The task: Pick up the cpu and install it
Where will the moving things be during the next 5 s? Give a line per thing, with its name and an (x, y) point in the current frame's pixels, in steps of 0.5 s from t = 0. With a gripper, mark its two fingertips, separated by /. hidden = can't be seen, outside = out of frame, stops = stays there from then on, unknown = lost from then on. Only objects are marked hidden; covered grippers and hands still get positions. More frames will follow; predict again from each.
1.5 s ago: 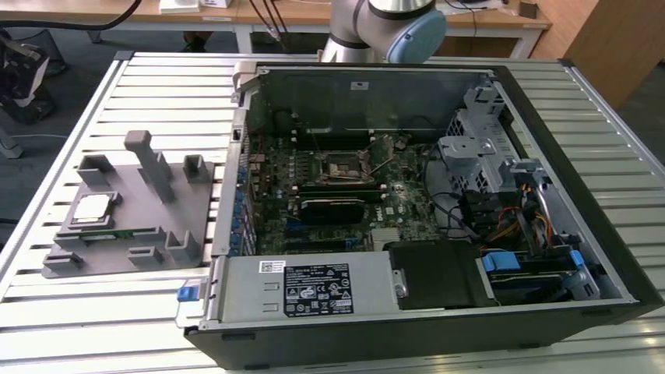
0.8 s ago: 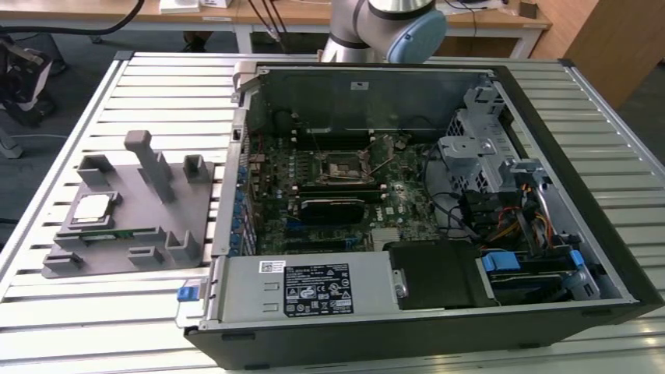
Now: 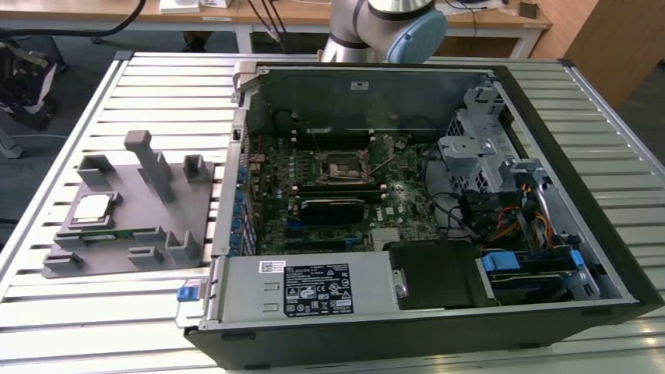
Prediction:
gripper: (47, 133)/(46, 133) (52, 136)/(45, 136) (63, 140)/(38, 139) (68, 144)/(38, 142) (71, 147)/(42, 146) (73, 150)/(44, 149) (73, 154)/(44, 154) (73, 160)/(43, 160) (74, 163)/(44, 164) (75, 164)/(45, 165) (81, 166)/(41, 167)

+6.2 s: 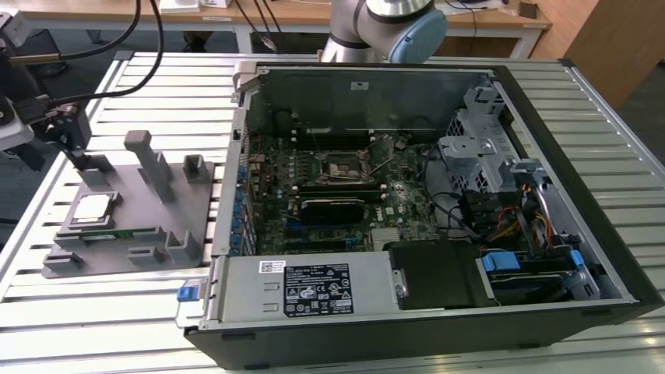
gripper: (86, 173)/(47, 174) (88, 175)/(50, 176) (91, 179)/(53, 181) (93, 185)/(55, 187) (97, 189)/(54, 191) (99, 193)/(58, 195) (101, 195)/(60, 198) (102, 197)/(61, 199) (104, 199)/(63, 202) (106, 202)/(66, 204) (107, 203)/(67, 206)

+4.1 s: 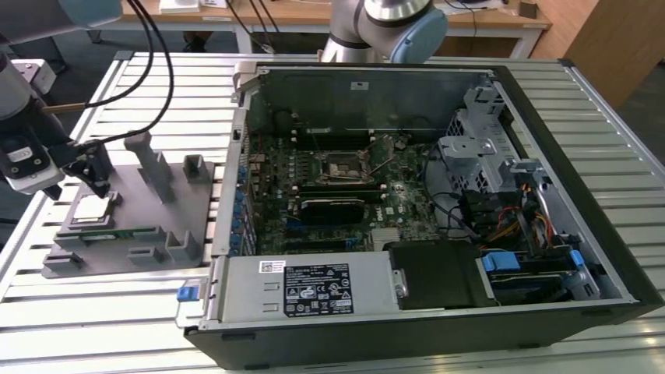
gripper: (104, 200)/(64, 202) (106, 202)/(66, 204) (107, 203)/(67, 206) (109, 205)/(69, 208) (110, 207)/(71, 210) (111, 209)/(72, 212) stops

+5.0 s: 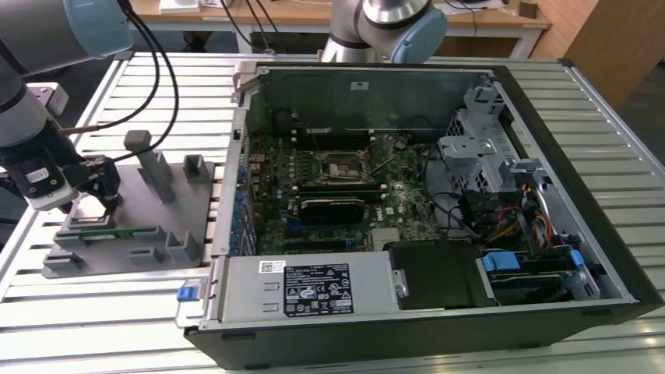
silver CPU chip: (93, 208) (93, 208) (93, 208) (91, 206) (89, 204) (87, 203) (87, 202) (86, 202) stops

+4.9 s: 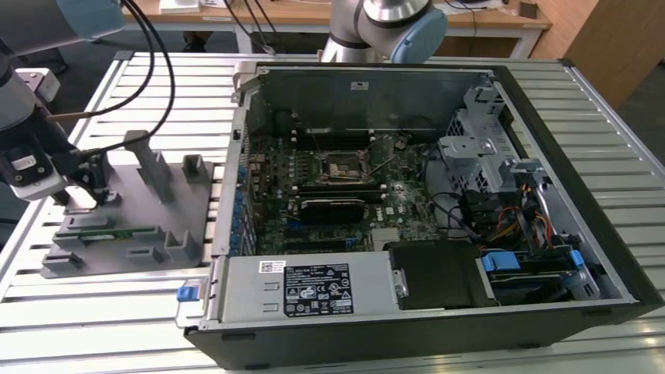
silver CPU chip: (83, 198) (82, 197) (80, 195) (79, 194) (77, 192) (75, 191) (74, 190) stops
gripper: (103, 206)/(72, 207) (102, 205)/(71, 206) (100, 203)/(69, 205) (99, 202)/(68, 203) (98, 200)/(67, 202) (97, 199)/(65, 200) (96, 198)/(64, 199) stops

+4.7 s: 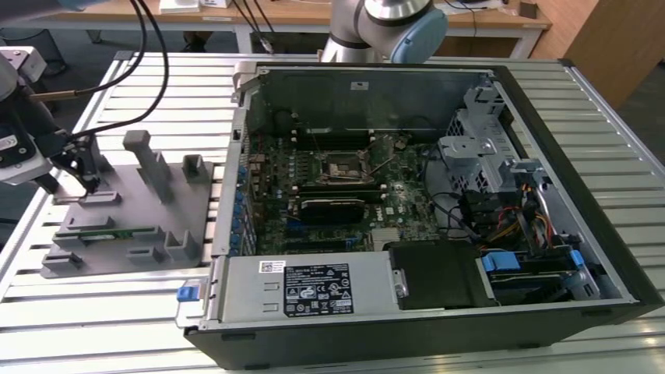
silver CPU chip: (72, 187) (71, 186) (70, 185) (69, 184) (67, 183) (65, 180) (63, 178) (61, 176) (59, 175) (57, 173) (55, 170)
gripper: (94, 194)/(61, 196) (93, 193)/(60, 195) (92, 192)/(59, 194) (91, 191)/(58, 193) (90, 190)/(57, 191) (89, 188)/(55, 189) (87, 185)/(53, 187) (85, 183)/(51, 185) (84, 182)/(50, 183) (82, 180)/(48, 181) (80, 178)/(46, 179)

